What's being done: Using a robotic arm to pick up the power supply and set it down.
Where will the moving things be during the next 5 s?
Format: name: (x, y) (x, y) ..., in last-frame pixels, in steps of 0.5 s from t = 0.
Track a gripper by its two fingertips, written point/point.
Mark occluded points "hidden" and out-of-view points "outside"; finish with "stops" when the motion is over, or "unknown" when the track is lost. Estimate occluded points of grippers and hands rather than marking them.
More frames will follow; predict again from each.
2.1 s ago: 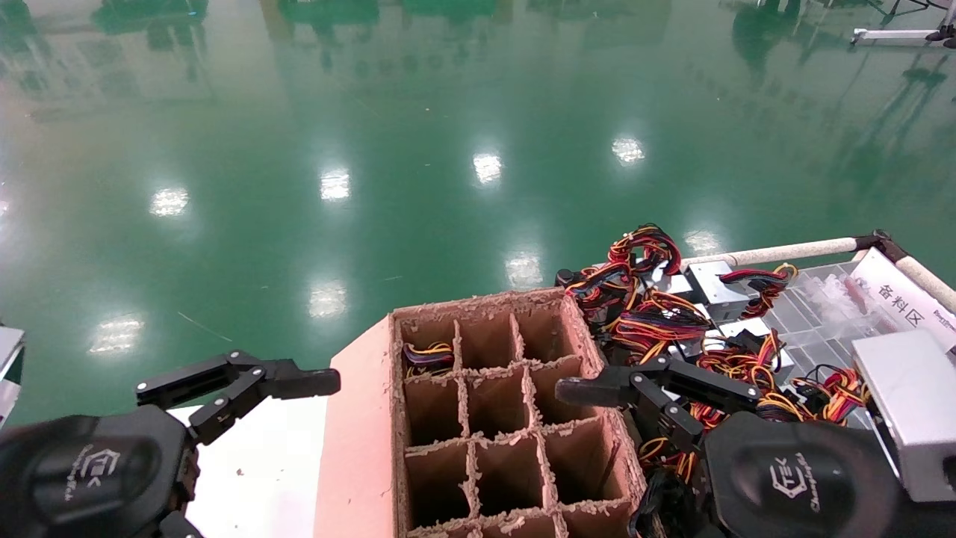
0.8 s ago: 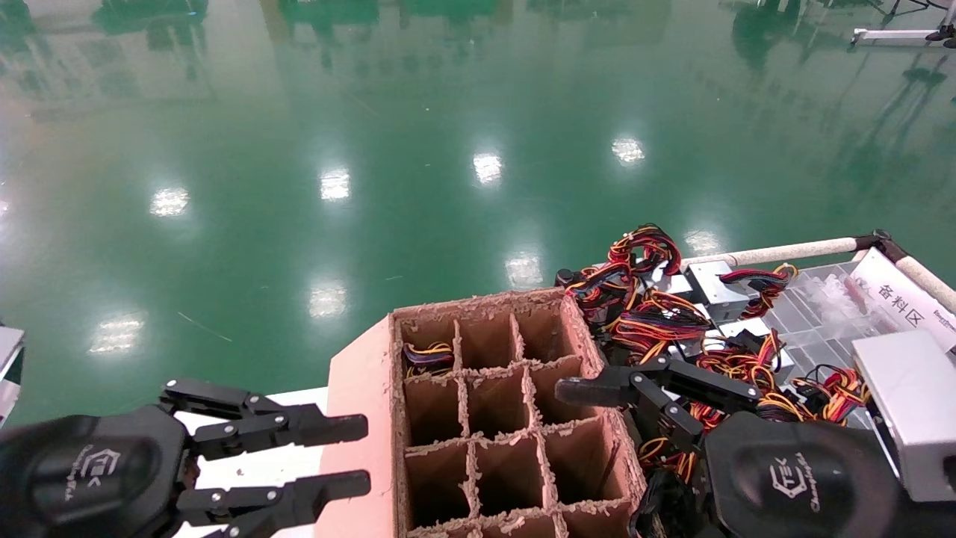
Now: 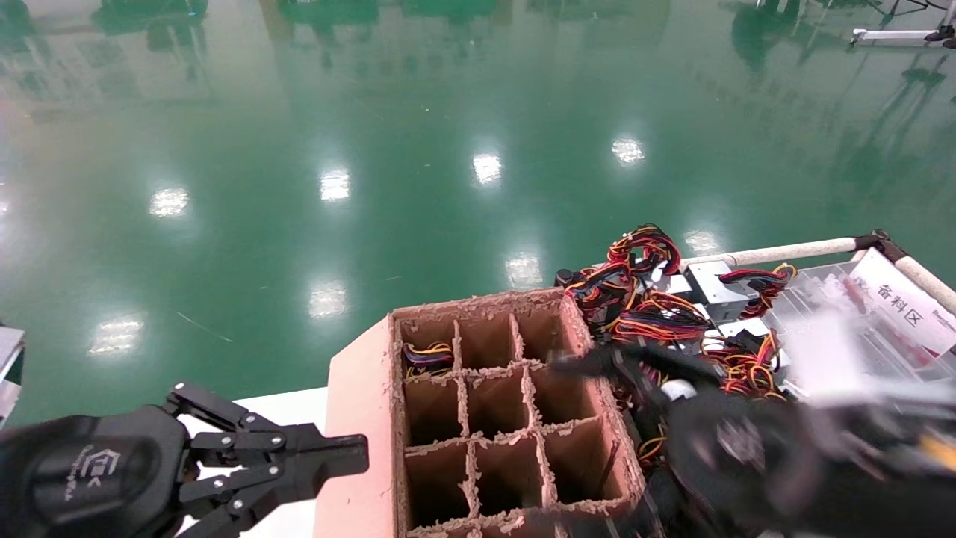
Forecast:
gray power supply with colored cables: (430, 366) (430, 366) (430, 366) (430, 366) (430, 366) (430, 366) (430, 366) (461, 333) (537, 251) (653, 191) (888, 237)
robot's left gripper: (366, 453)/(366, 443) (365, 466)/(364, 432) (355, 504)/(355, 403) (339, 537)/(341, 384) outside/(337, 379) stops
robot's right gripper: (539, 482)/(552, 379) (473, 397)/(490, 321) (436, 382)/(445, 313) (432, 374)/(437, 311) (431, 370)/(435, 318) (432, 370)/(434, 340) (428, 368)/(429, 360) (429, 335)/(429, 332) (474, 219)/(475, 216) (688, 94)/(690, 89) outside

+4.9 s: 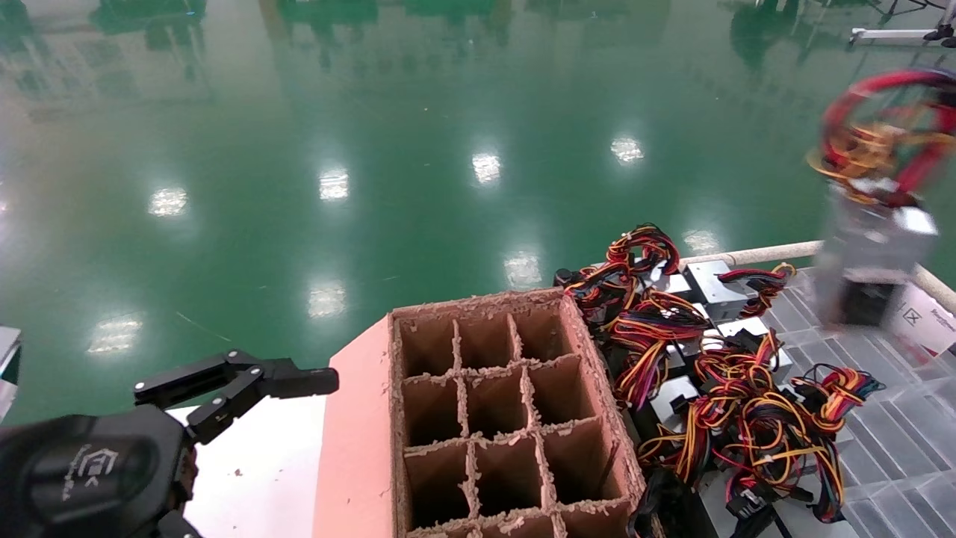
gray power supply with colored cables: (877, 212) (932, 338) (941, 444) (919, 470) (906, 486) (911, 503) (918, 514) (919, 509) (918, 503) (916, 499) (911, 516)
robot's right gripper: (921, 108)/(925, 103) outside outside outside outside outside outside outside outside outside outside

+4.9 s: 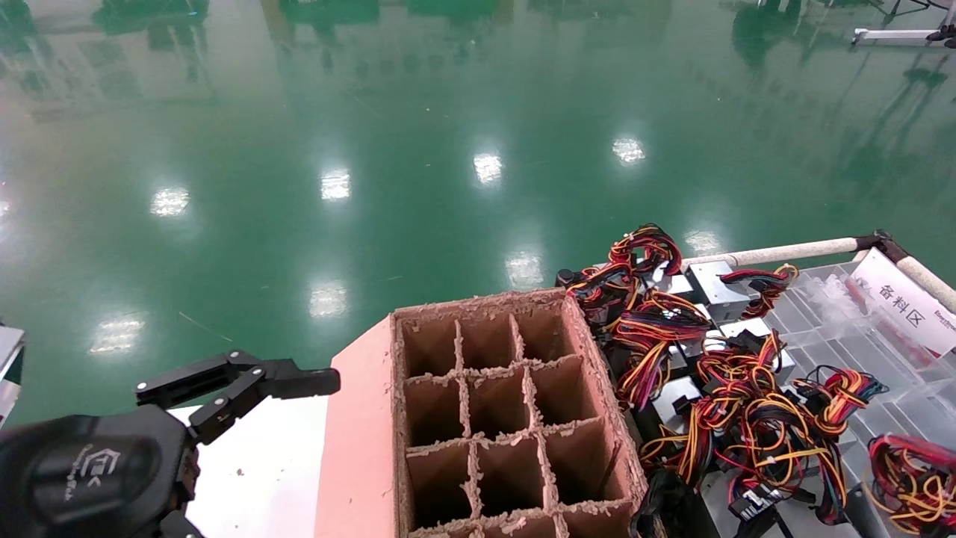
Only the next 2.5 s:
gray power supply with colored cables: (911, 511) (908, 534) (904, 528) stops
robot's right gripper: outside outside outside outside (935, 465)/(943, 418) (830, 463)/(837, 384)

